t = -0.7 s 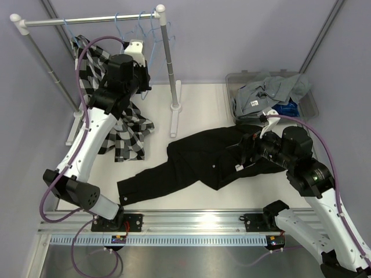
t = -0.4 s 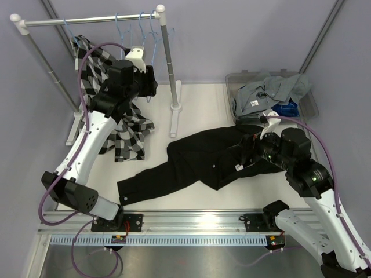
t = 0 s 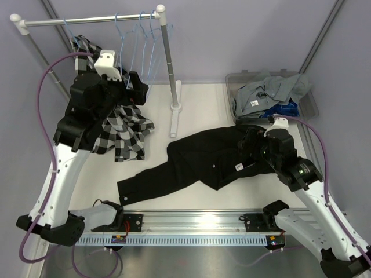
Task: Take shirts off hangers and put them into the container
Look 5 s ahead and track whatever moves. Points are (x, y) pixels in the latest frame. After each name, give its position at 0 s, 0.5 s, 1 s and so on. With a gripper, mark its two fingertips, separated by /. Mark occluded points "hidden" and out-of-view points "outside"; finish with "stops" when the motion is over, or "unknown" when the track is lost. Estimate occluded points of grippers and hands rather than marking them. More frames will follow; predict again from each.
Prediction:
black shirt: (204, 161) (204, 161) (200, 159) (218, 135) (263, 68) (283, 63) (275, 88) (273, 95) (274, 95) (275, 93) (276, 92)
robot's left gripper: (123, 84)/(147, 86) (121, 109)/(144, 112) (120, 115)/(143, 119) (119, 116)/(142, 120) (120, 117)/(142, 121) (120, 120)/(142, 123) (122, 120)/(144, 123) (124, 123)/(145, 125) (123, 123)/(144, 126) (120, 123)/(142, 126) (119, 126)/(141, 129)
robot's right gripper: (239, 144)/(259, 147) (251, 144)/(269, 154) (240, 149)/(245, 152) (242, 116)/(242, 116) outside outside (289, 65)/(289, 65) (268, 93)/(268, 93) (264, 89)/(271, 97) (274, 77)/(290, 87) (244, 126)/(259, 135)

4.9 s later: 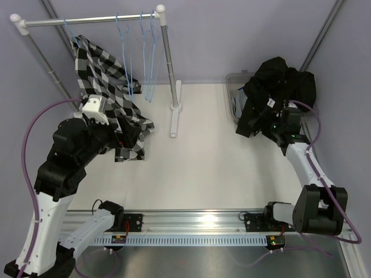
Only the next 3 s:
black shirt: (276, 92) (277, 91) (278, 88) (279, 85) (278, 88) stops
blue wire hanger: (146, 60) (147, 60) (148, 60) (150, 60) (151, 60) (154, 59) (156, 58)
robot's left gripper: (119, 125)/(141, 128) (119, 126)/(140, 129) (118, 126)/(139, 129) (116, 126)/(138, 129) (111, 128)/(133, 130) (103, 128)/(127, 129) (91, 133)/(116, 131)
robot's right gripper: (250, 122)/(265, 132) (244, 124)/(255, 130) (253, 118)/(253, 118) (256, 79)/(256, 79) (248, 106)/(249, 107) (255, 71)/(271, 81) (290, 81)/(314, 88)

